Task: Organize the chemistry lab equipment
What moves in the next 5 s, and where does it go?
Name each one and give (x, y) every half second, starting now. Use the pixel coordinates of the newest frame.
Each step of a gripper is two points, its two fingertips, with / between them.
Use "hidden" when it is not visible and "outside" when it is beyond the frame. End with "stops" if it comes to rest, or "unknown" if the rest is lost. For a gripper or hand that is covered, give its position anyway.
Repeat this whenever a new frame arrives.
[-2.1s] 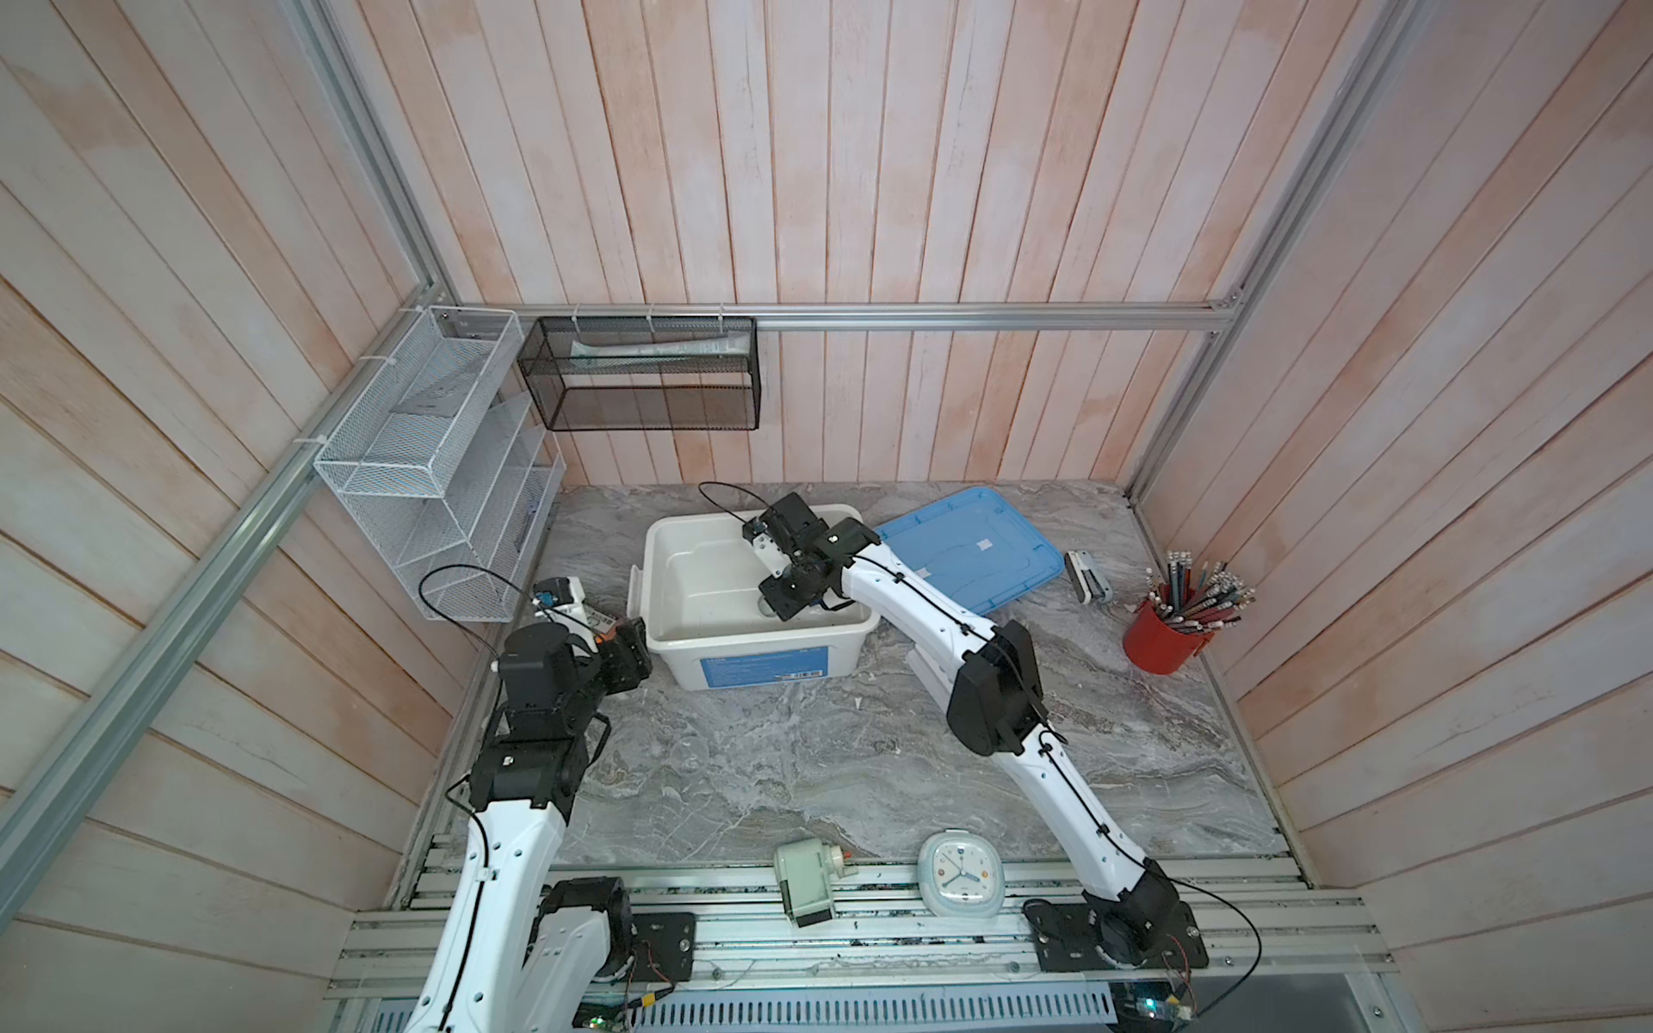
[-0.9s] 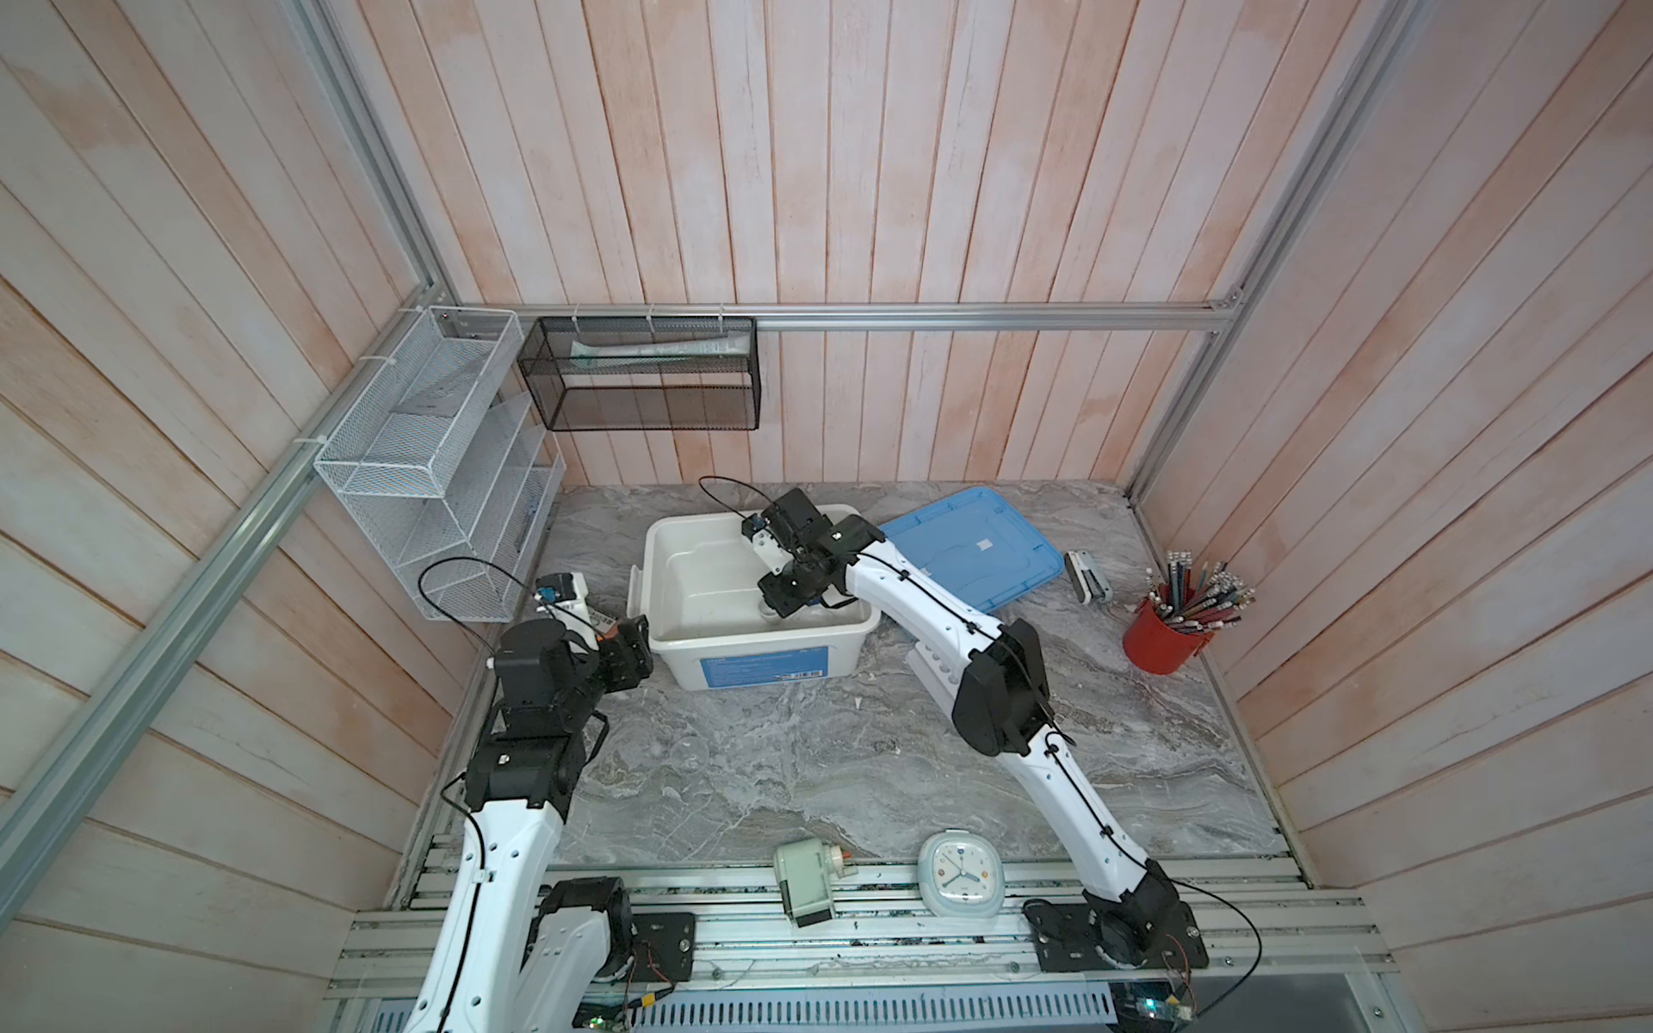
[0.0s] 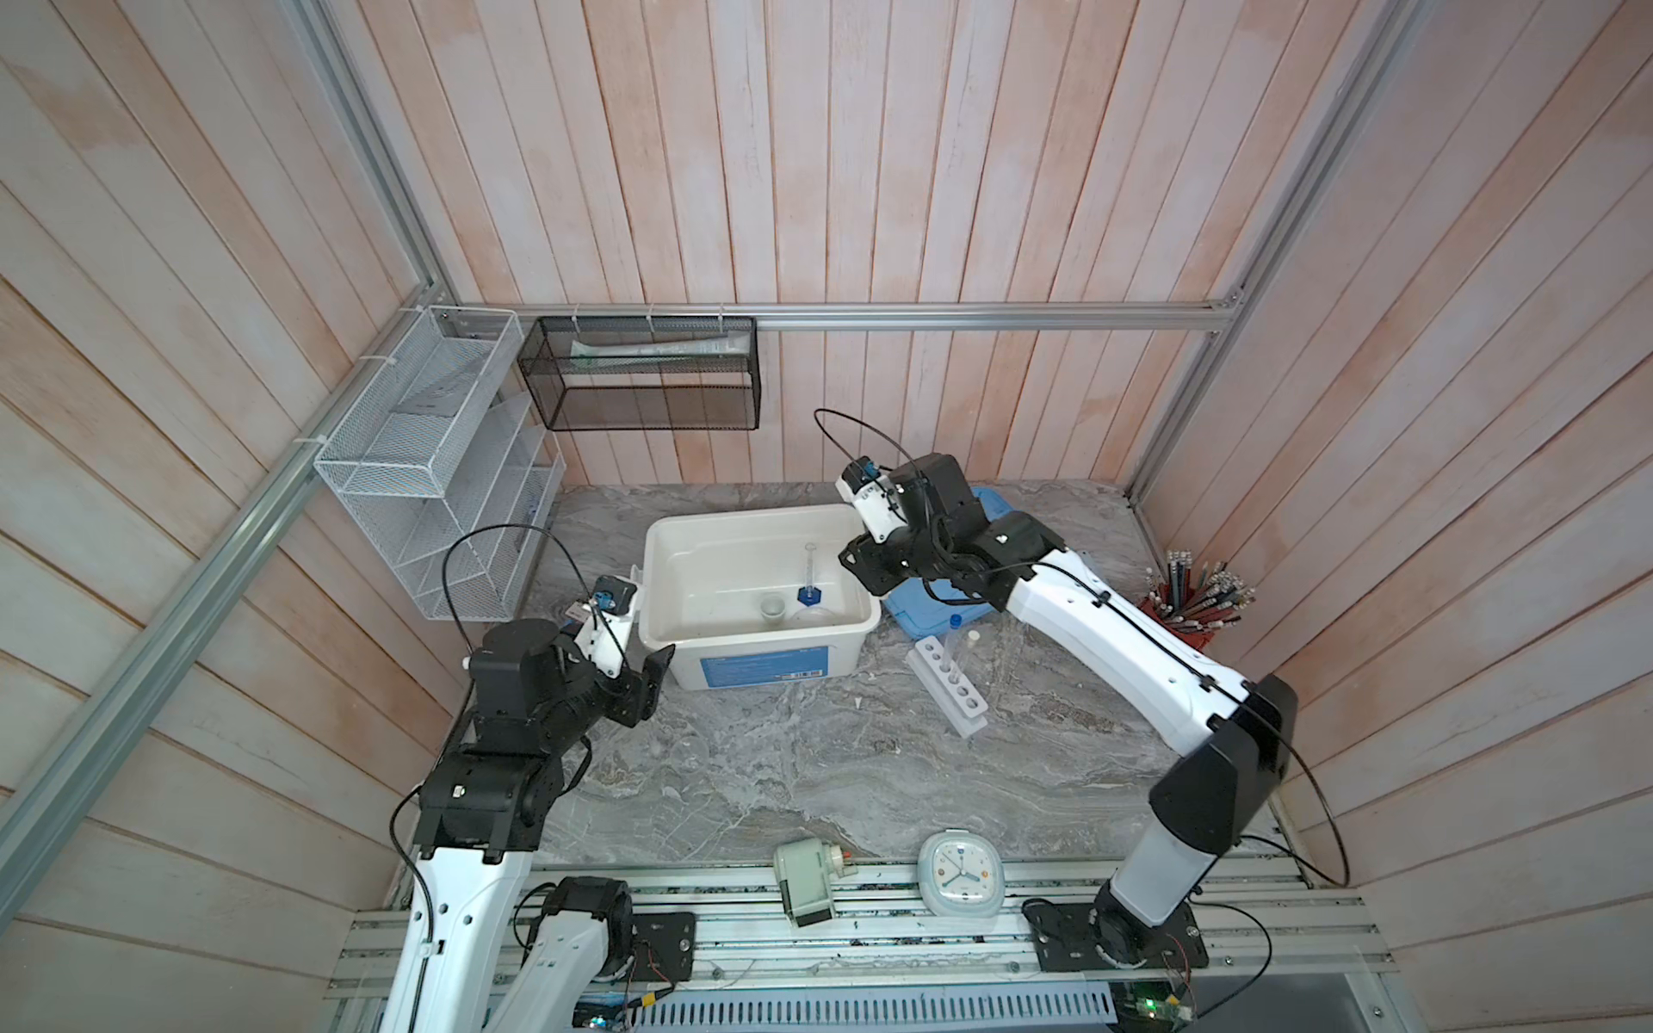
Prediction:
clear glass beaker: (697, 770) (697, 770) (697, 770) (697, 770) (697, 770) (697, 770) (697, 770) (697, 770) (698, 770) (705, 643) (711, 576)
robot's left gripper: (622, 629)/(673, 651) (651, 727)/(690, 759) (647, 748)/(674, 766) (656, 751)/(676, 762) (663, 752)/(674, 758) (671, 750)/(677, 753) (678, 751)/(679, 752) (682, 736)/(683, 737) (689, 744)/(690, 745) (696, 586)/(697, 587) (694, 569)/(695, 569)
robot's right gripper: (840, 559)/(861, 546) (897, 557)/(918, 547) (898, 567)/(916, 559) (896, 569)/(911, 562) stops

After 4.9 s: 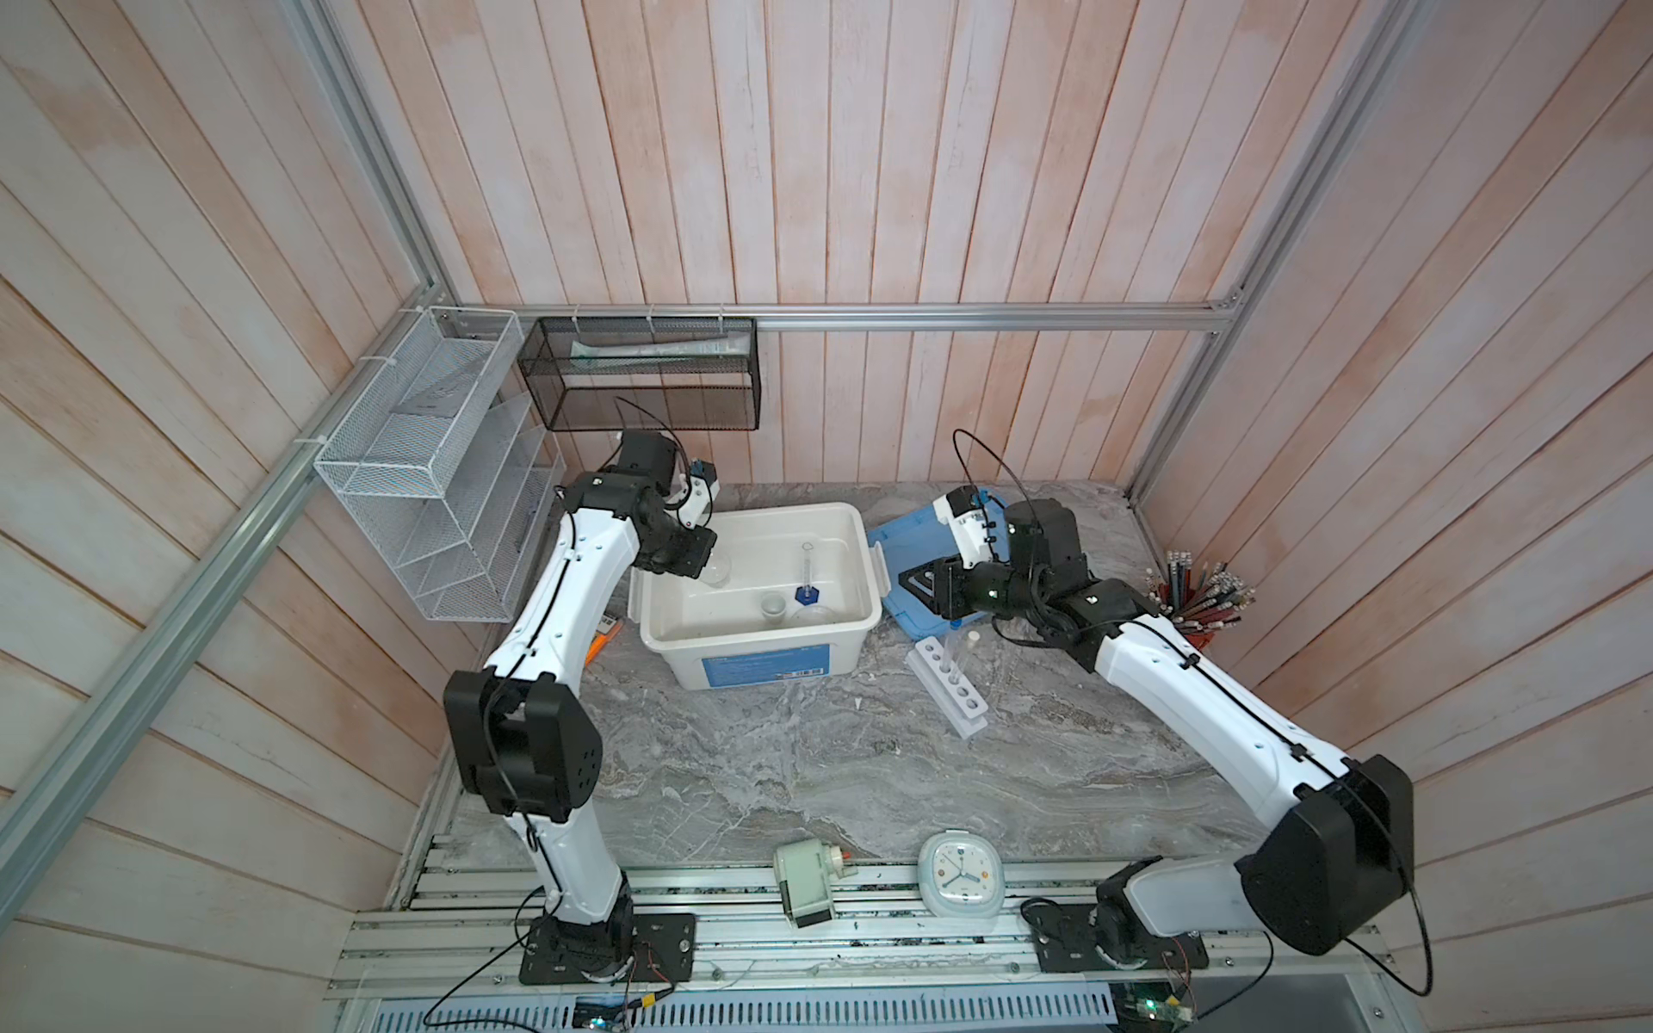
clear glass beaker: (713, 571) (705, 591) (714, 613) (721, 620) stops
robot's left gripper: (696, 560)/(697, 561) (695, 580)/(696, 580) (706, 602)/(707, 602) (715, 617)/(716, 618) (721, 624)/(722, 624) (719, 623)/(728, 624) (708, 607)/(737, 614) (665, 521)/(732, 538) (597, 546)/(675, 554) (618, 553)/(693, 568) (626, 555)/(697, 564)
robot's right gripper: (900, 577)/(914, 574) (900, 576)/(914, 572) (900, 580)/(913, 577) (900, 587)/(914, 584) (900, 588)/(914, 585) (902, 588)/(916, 585) (912, 583)/(931, 580) (995, 532)/(1025, 539) (1021, 552)/(1050, 566) (1020, 578)/(1046, 596) (1018, 593)/(1043, 612)

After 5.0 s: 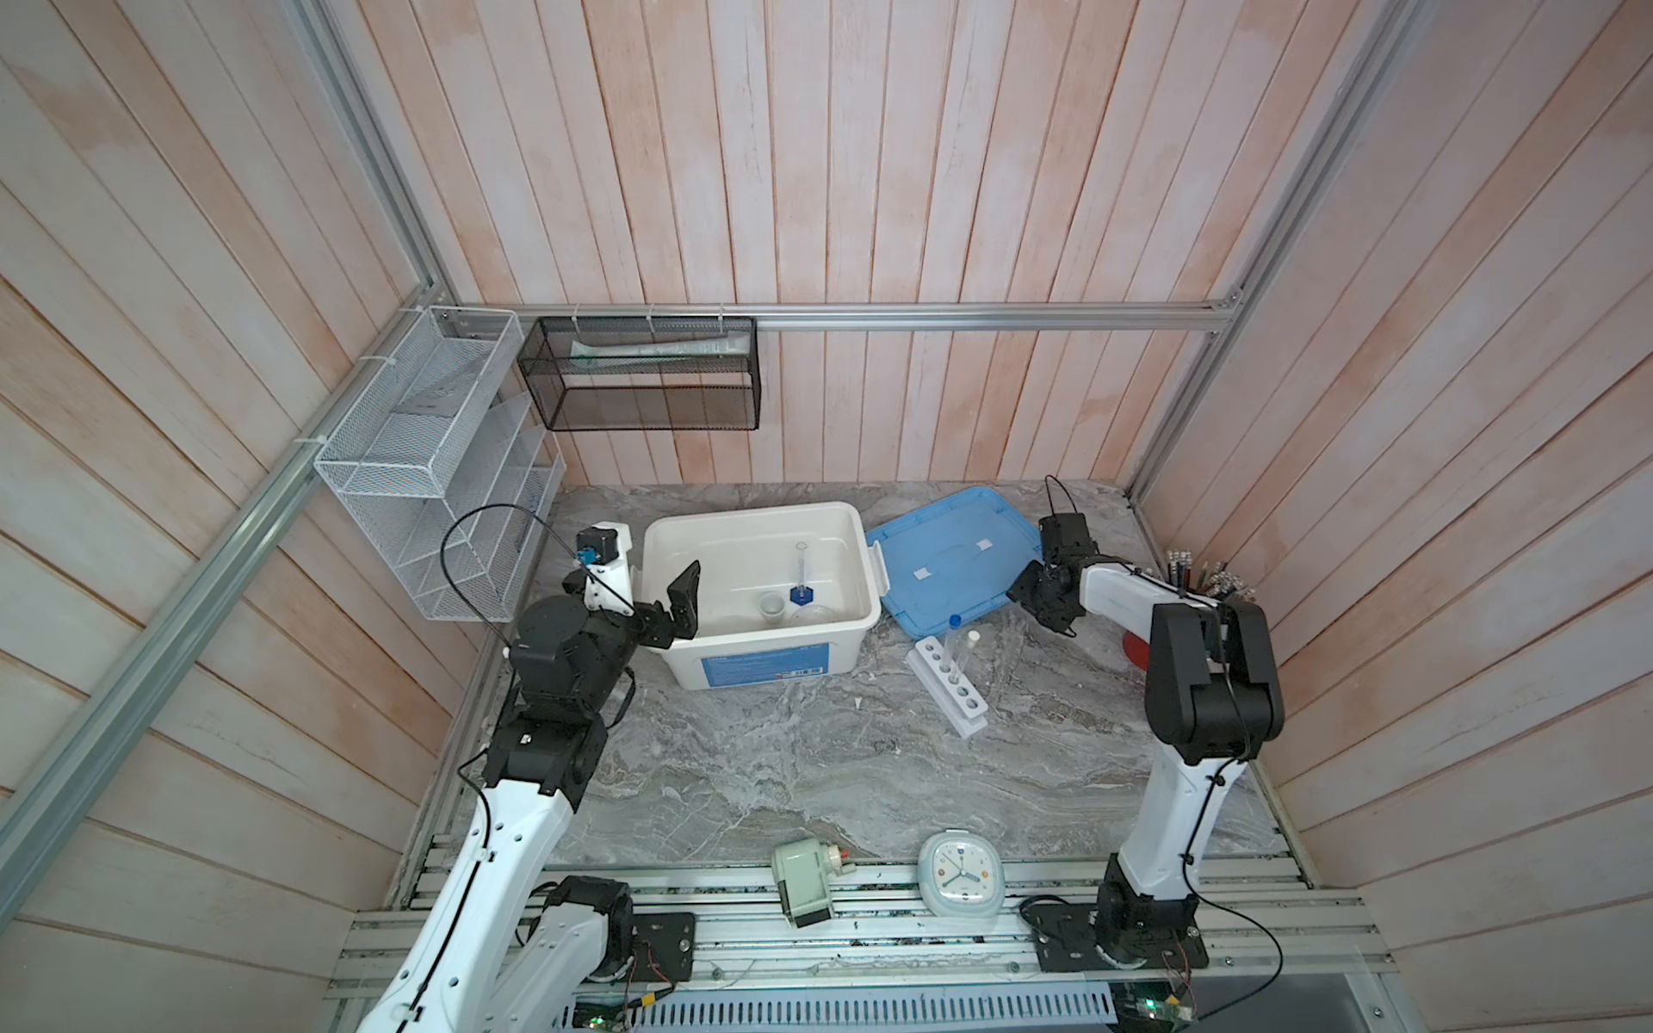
robot's right gripper: (1018, 594)/(1043, 613) (1018, 581)/(1039, 598) (1021, 584)/(1030, 593) (1017, 584)/(1020, 588) (1012, 569)/(1014, 572) (1025, 520)/(1041, 538) (1033, 521)/(1049, 529) (1036, 532)/(1048, 536) (1036, 534)/(1048, 535) (1031, 542)/(1040, 542) (1032, 541)/(1036, 541)

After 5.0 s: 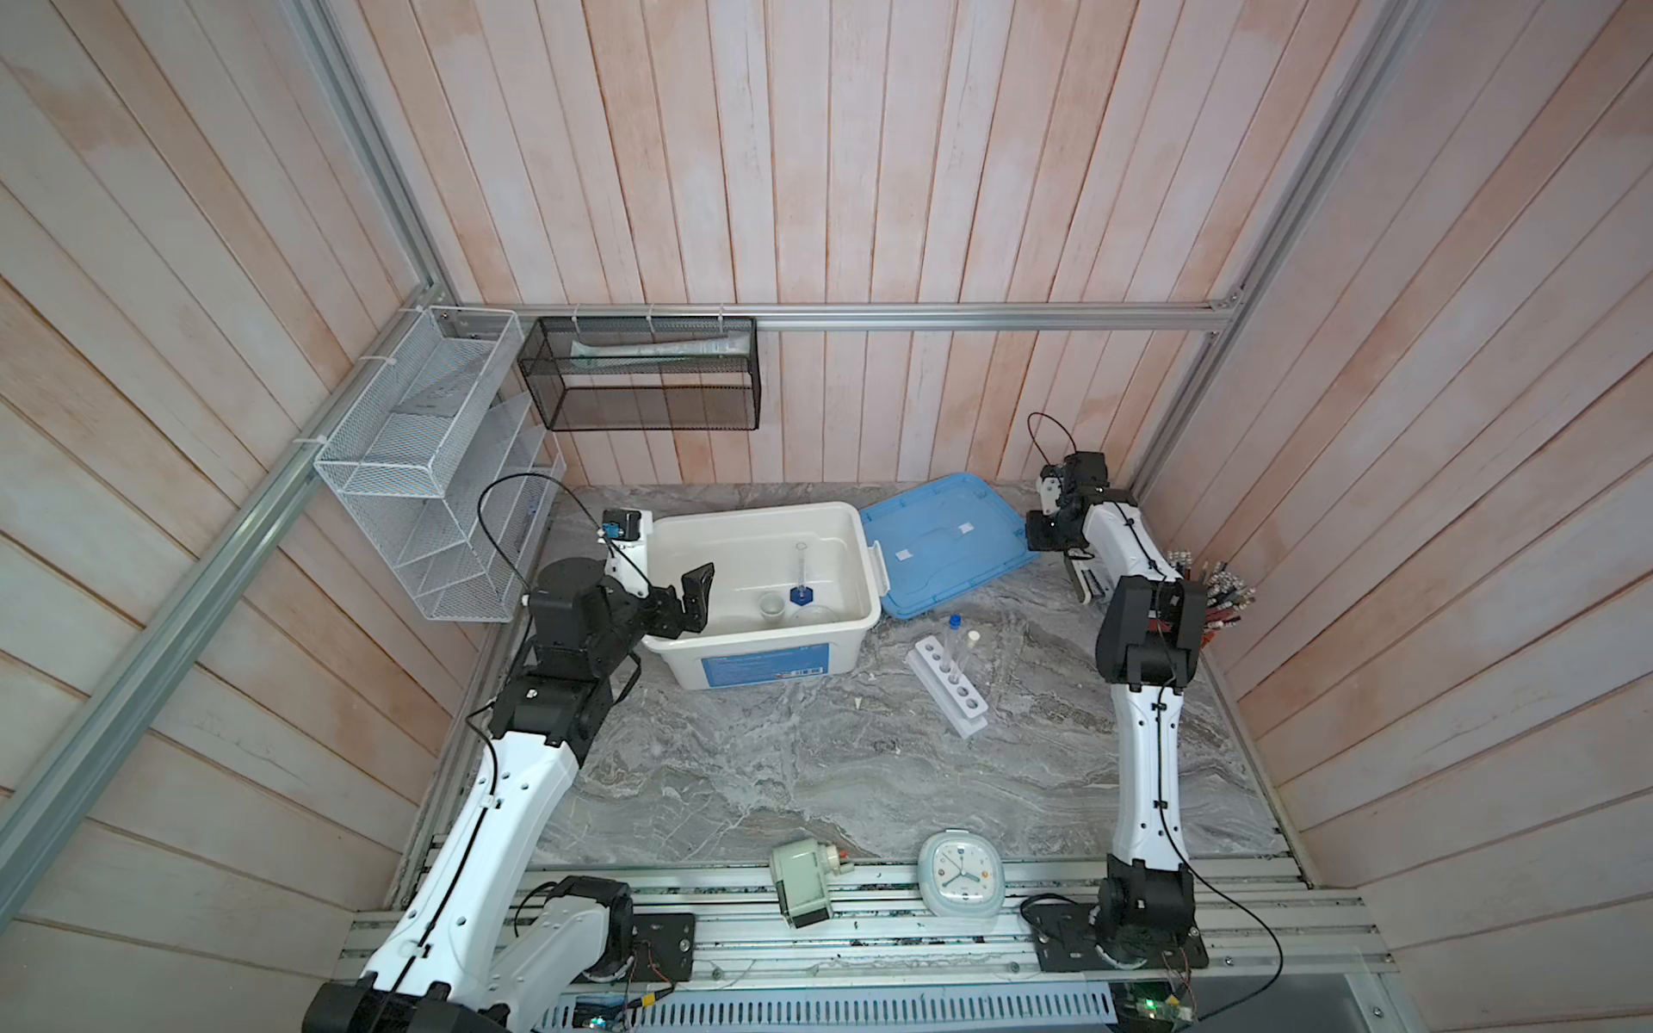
blue plastic bin lid: (945, 542) (943, 535) (961, 523) (980, 511) (998, 487) (1016, 460) (1008, 447) (971, 457) (951, 462) (932, 469) (922, 477)
robot's left gripper: (643, 559)/(711, 568) (644, 558)/(712, 566) (645, 571)/(713, 579) (653, 576)/(719, 586) (659, 575)/(723, 587) (678, 576)/(741, 593) (724, 560)/(781, 582) (766, 545)/(816, 572) (789, 530)/(833, 560) (816, 527)/(845, 555) (829, 531)/(845, 550)
robot's right gripper: (1032, 541)/(1036, 541) (1039, 548)/(1041, 548) (1072, 534)/(1073, 534) (1091, 529)/(1092, 529) (1123, 526)/(1124, 527) (1141, 515)/(1142, 515) (1144, 492)/(1145, 492) (1120, 488)/(1121, 488) (1101, 488)/(1103, 488) (1080, 489)/(1082, 489) (1074, 495)/(1076, 495)

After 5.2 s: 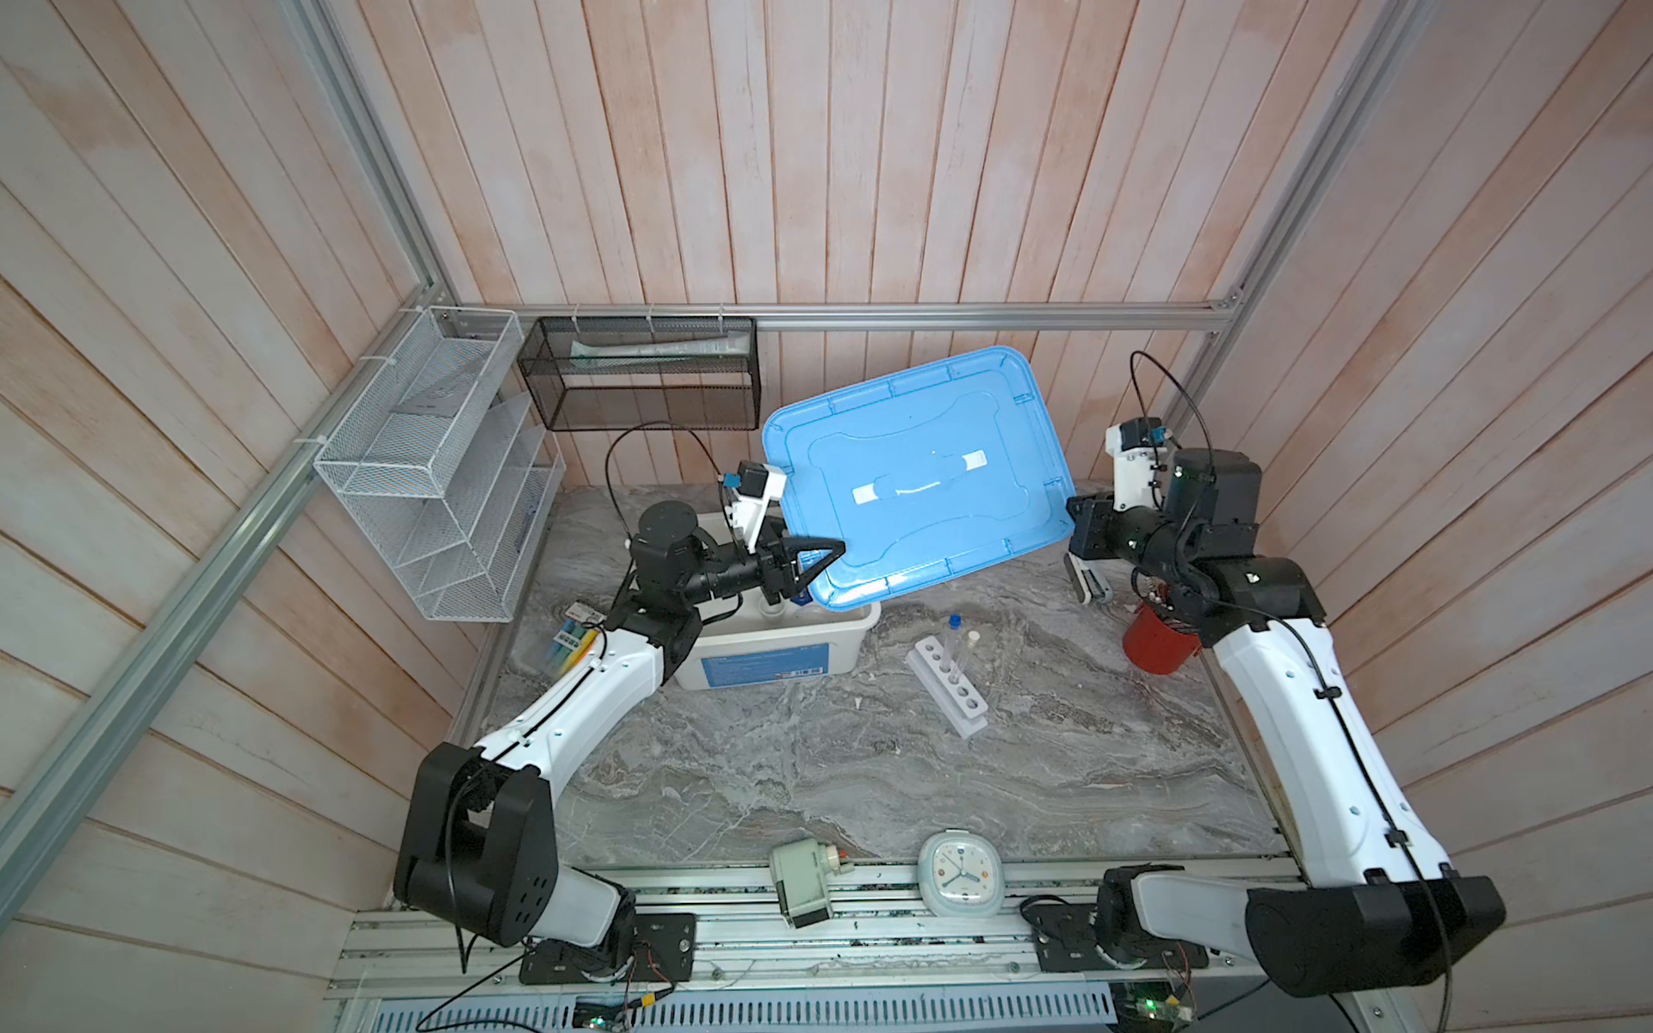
blue plastic bin lid: (920, 480) (920, 477) (917, 472) (907, 467) (870, 461) (821, 452) (787, 461) (791, 502) (803, 530) (802, 539) (801, 548)
robot's left gripper: (831, 531)/(843, 546) (832, 529)/(838, 536) (824, 523)/(828, 527) (805, 510)/(810, 515) (776, 513)/(783, 518) (716, 489)/(726, 495) (696, 515)/(707, 525) (705, 544)/(713, 554) (728, 560)/(733, 570) (733, 566)/(737, 575) (738, 575)/(742, 584)
robot's right gripper: (1070, 502)/(1071, 502) (1064, 509)/(1066, 509) (1049, 506)/(1056, 506) (1025, 500)/(1055, 499) (1031, 490)/(1075, 489) (1023, 453)/(1064, 452) (987, 444)/(1009, 447) (952, 457)/(961, 465) (913, 484)/(920, 504) (899, 486)/(902, 505) (882, 499)/(884, 515)

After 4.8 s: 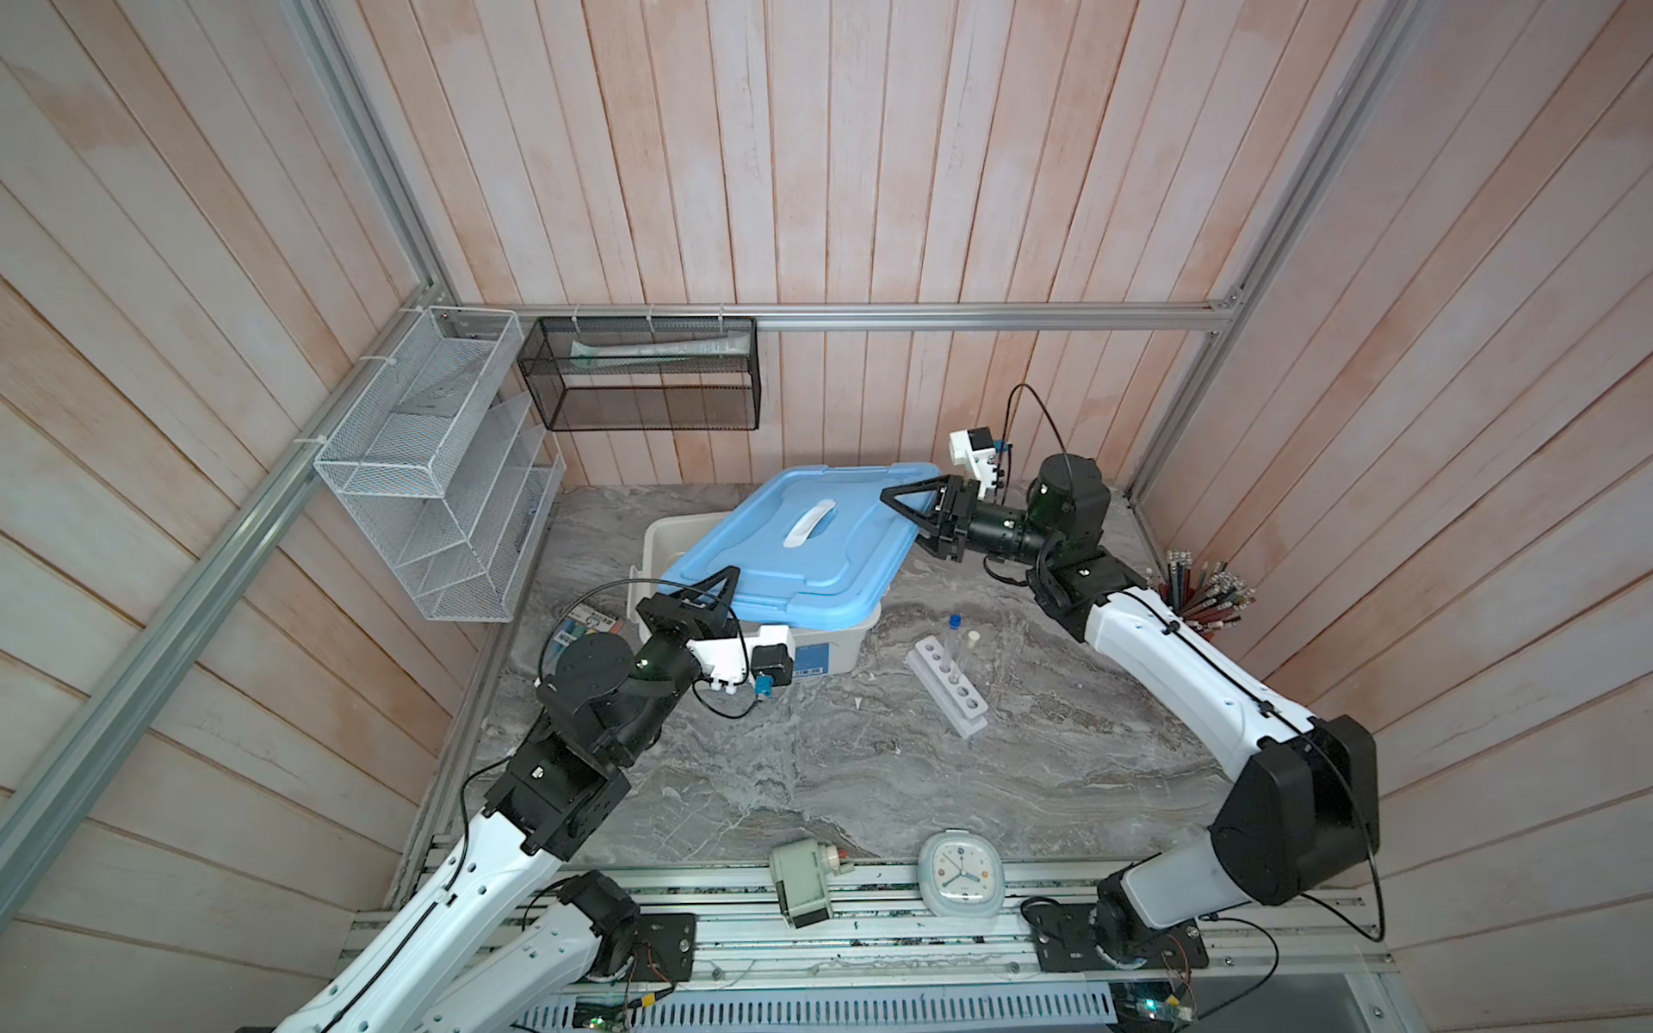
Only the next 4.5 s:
blue plastic bin lid: (801, 545) (802, 553) (808, 557) (810, 548) (823, 513) (865, 471) (884, 466) (877, 474) (855, 484) (839, 488)
robot's left gripper: (736, 570)/(740, 579) (740, 576)/(743, 585) (746, 585)/(748, 594) (744, 578)/(751, 602) (738, 559)/(764, 616) (711, 532)/(773, 593) (647, 537)/(716, 541) (728, 584)/(744, 558) (749, 565)/(753, 541) (760, 558)/(762, 541)
robot's right gripper: (883, 495)/(885, 512) (883, 504)/(884, 521) (890, 507)/(888, 525) (892, 508)/(890, 516) (906, 491)/(903, 499) (954, 451)/(950, 458) (968, 454)/(966, 460) (961, 459)/(959, 464) (935, 468)/(934, 472) (919, 473)/(917, 477)

